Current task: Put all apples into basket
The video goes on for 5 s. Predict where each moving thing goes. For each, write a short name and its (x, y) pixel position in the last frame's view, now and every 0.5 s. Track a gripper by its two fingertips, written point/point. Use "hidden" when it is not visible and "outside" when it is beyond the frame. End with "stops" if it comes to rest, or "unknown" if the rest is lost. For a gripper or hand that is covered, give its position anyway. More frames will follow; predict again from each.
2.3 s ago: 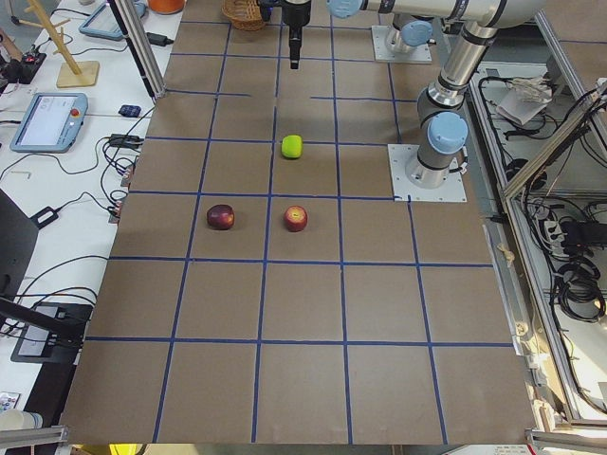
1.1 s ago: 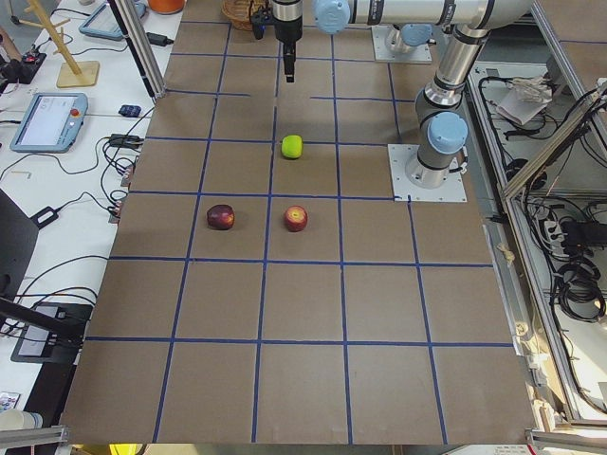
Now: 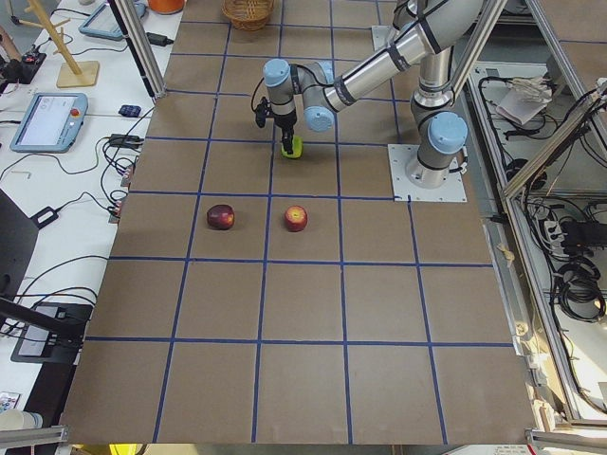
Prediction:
green apple: (292, 146) (284, 132) (275, 118) (277, 106) (278, 94) hidden hidden hidden hidden hidden (279, 88)
robot's left gripper: (291, 154)/(292, 136) (292, 156)/(292, 140) (279, 131)/(274, 116) (281, 101)/(274, 87) (283, 99)/(276, 83) (270, 97)/(263, 80) (264, 133)/(264, 113) (267, 185)/(273, 163) (280, 216)/(289, 193) (286, 227)/(296, 205) (289, 229)/(298, 208)
robot's right gripper: outside outside outside outside outside (301, 5)/outside (291, 31)/(292, 21) (288, 69)/(288, 57) (280, 84)/(281, 73) (280, 92)/(280, 80) (277, 97)/(278, 86)

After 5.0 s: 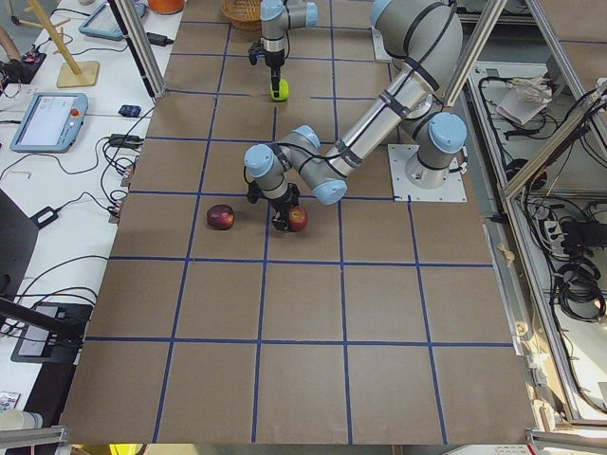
green apple: (280, 90) (271, 63) (259, 15) hidden hidden hidden hidden hidden hidden hidden hidden
red-yellow apple: (295, 218) (287, 206) (275, 166) (273, 128) (274, 93) stops
robot's left gripper: (289, 229)/(298, 208) (283, 220)/(289, 202) (269, 177)/(272, 161) (270, 129)/(268, 115) (275, 101)/(270, 87) (275, 99)/(269, 83) (257, 100)/(250, 82) (229, 129)/(227, 109) (218, 184)/(225, 161) (217, 220)/(226, 197) (219, 229)/(228, 207)
robot's right gripper: (278, 97)/(278, 86) (270, 78)/(271, 68) (252, 13)/(257, 2) outside outside outside outside (246, 2)/outside (258, 46)/(266, 34) (275, 77)/(282, 64) (276, 88)/(284, 75)

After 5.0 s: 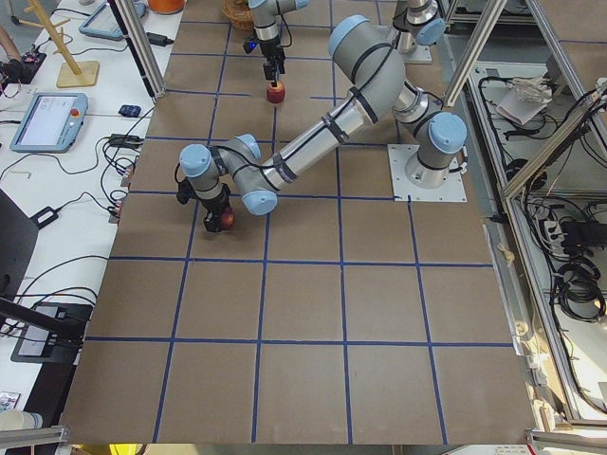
red-yellow apple: (276, 92) (276, 92) (273, 81) (263, 43) (255, 16) (250, 11) (245, 7) stops
dark red apple: (220, 217) (225, 202) (233, 179) (247, 137) (259, 106) (269, 99) (278, 93) stops
robot's left gripper: (219, 229)/(228, 207) (221, 222)/(227, 204) (236, 187)/(238, 168) (254, 148)/(251, 131) (264, 110)/(259, 96) (280, 100)/(275, 86) (282, 91)/(274, 74) (287, 78)/(282, 61) (304, 62)/(303, 43) (294, 63)/(297, 43) (292, 67)/(293, 48)
robot's right gripper: (276, 87)/(284, 75) (275, 95)/(282, 83) (272, 97)/(278, 88) (261, 66)/(267, 58) (254, 14)/(259, 5) outside (250, 3)/outside (250, 3)/outside (255, 6)/outside (271, 45)/(267, 34) (281, 74)/(274, 63)

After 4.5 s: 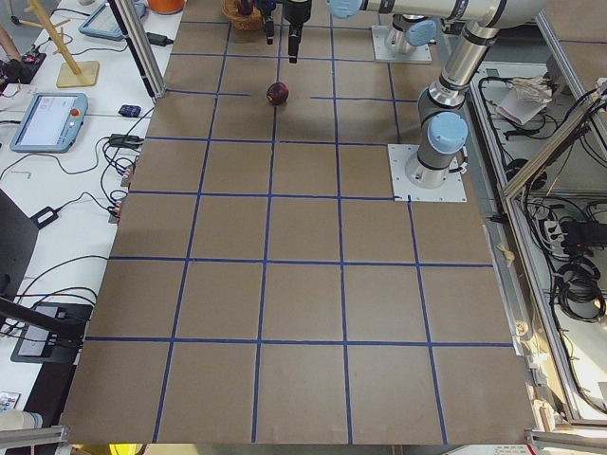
dark red apple: (278, 93) (278, 93) (278, 93) (276, 87) (263, 52) (250, 17) (244, 3) stops
robot's right gripper: (272, 48)/(268, 37) (281, 76)/(273, 65) (283, 95)/(274, 84) (283, 102)/(275, 90) (270, 84)/(265, 74) (250, 20)/(250, 10) outside (245, 9)/outside (243, 7)/outside outside outside

